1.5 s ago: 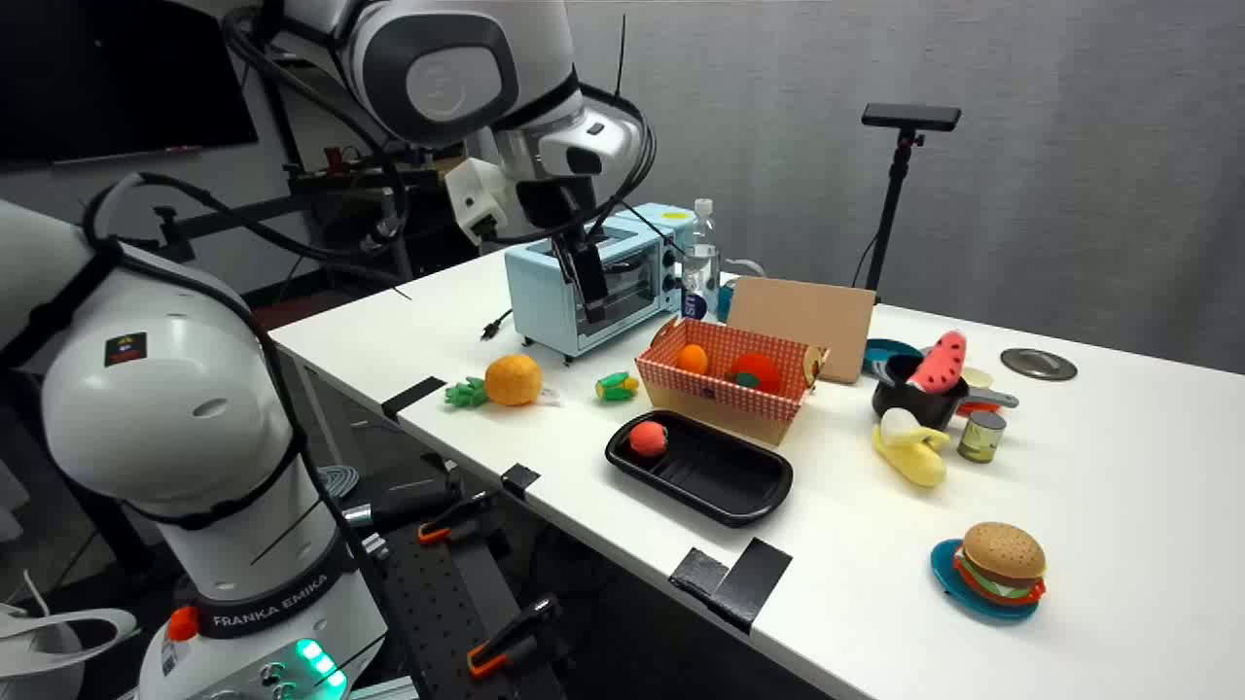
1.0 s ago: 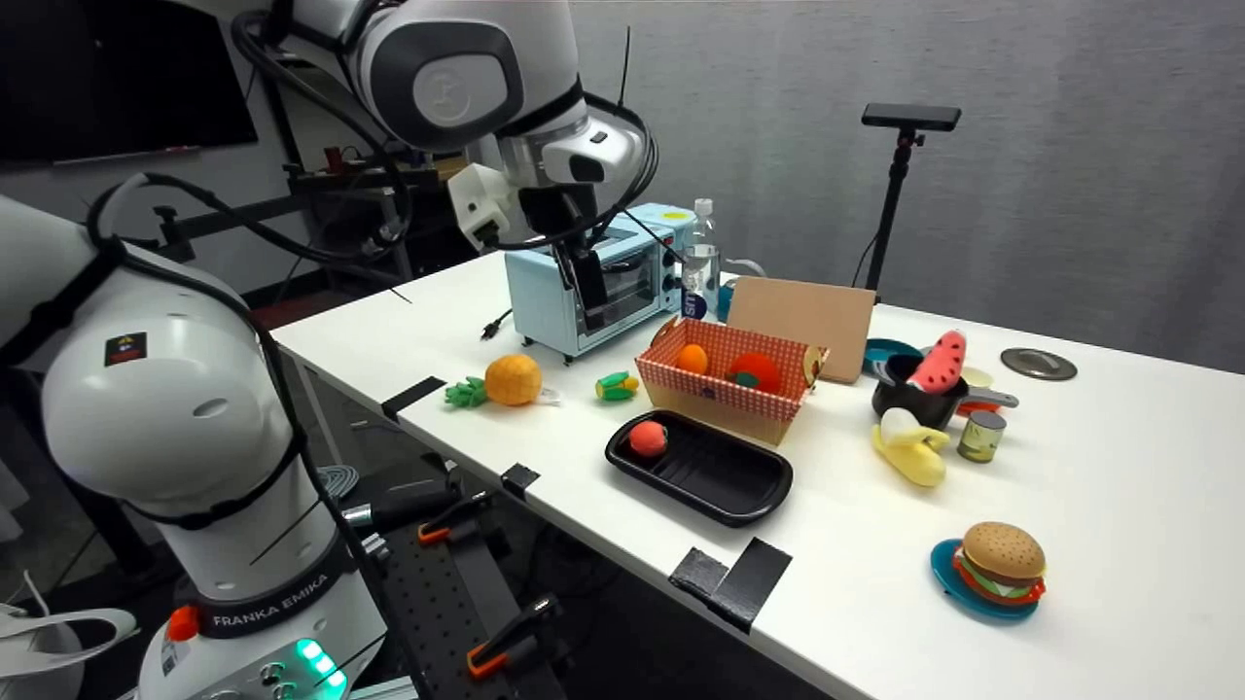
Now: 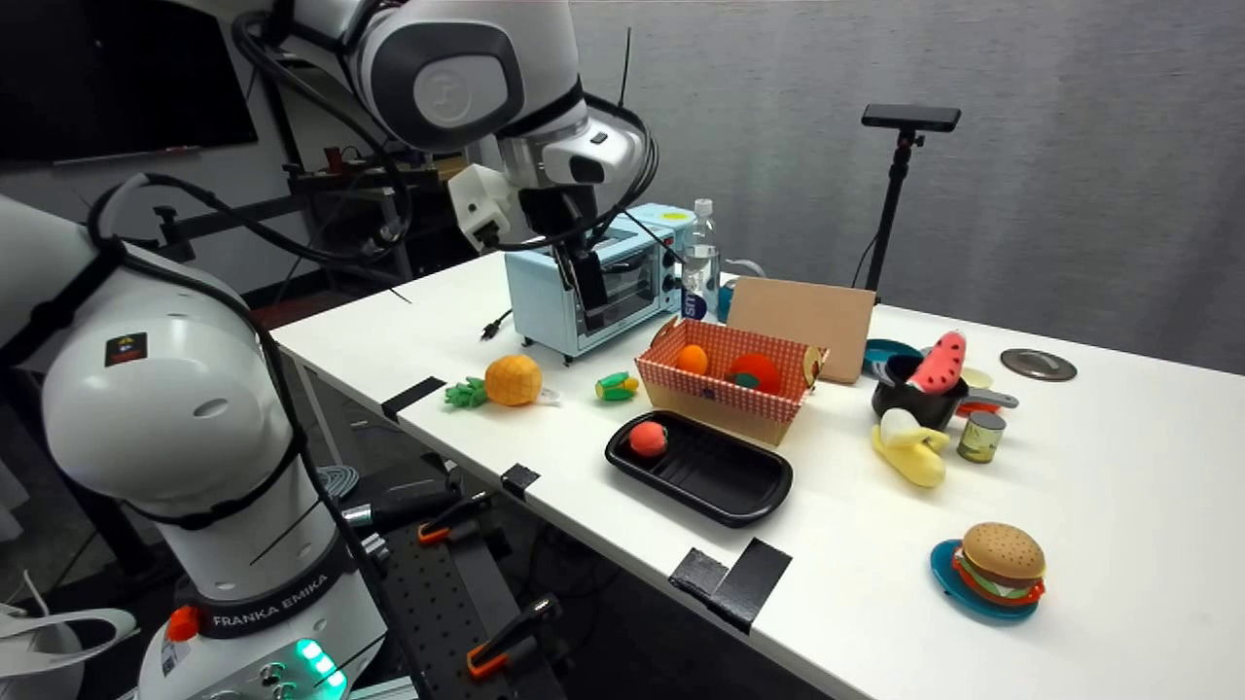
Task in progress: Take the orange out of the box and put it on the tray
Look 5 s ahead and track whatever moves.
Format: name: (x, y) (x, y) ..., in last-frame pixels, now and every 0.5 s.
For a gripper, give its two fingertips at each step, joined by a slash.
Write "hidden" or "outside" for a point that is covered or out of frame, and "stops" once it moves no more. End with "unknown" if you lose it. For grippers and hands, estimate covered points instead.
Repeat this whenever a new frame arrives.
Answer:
gripper: (596, 325)/(574, 290) (596, 325)/(574, 290) (599, 320)/(577, 285) (594, 326)/(573, 291) (571, 343)/(554, 313) (592, 337)/(570, 314) (618, 331)/(593, 310) (616, 337)/(591, 317) (648, 340)/(617, 326) (732, 360)/(693, 348) (738, 363)/(698, 353)

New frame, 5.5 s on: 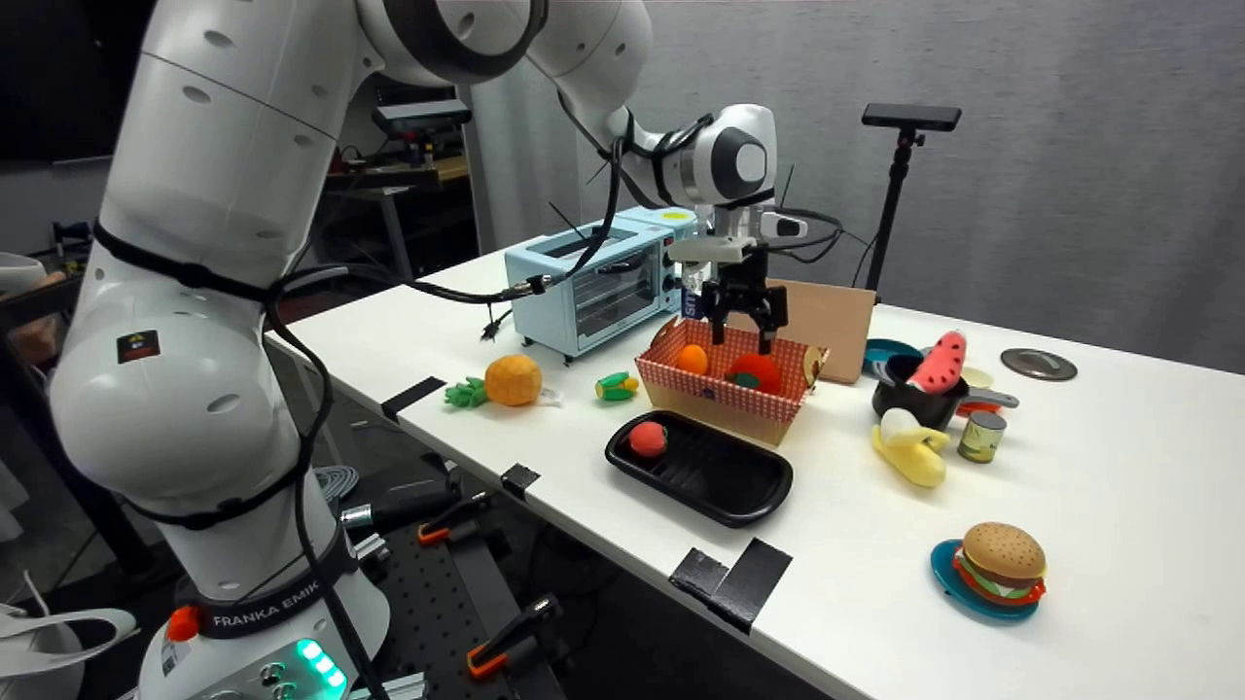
red plush tomato: (753, 377) (760, 376) (773, 374) (777, 378) (781, 378) (783, 359) (779, 305) (749, 276) (709, 273) (684, 288) (674, 314)
small toy orange: (691, 362) (703, 357) (725, 351) (717, 371) stops
gripper: (764, 354)/(721, 345) (802, 380)/(756, 371) (803, 393)/(757, 384) (795, 410)/(751, 402) (792, 414)/(770, 410) (787, 402)/(784, 402) (773, 340)/(773, 340) (746, 298)/(746, 298) (695, 311)/(695, 311) (666, 325)/(666, 325) (654, 329)/(645, 325)

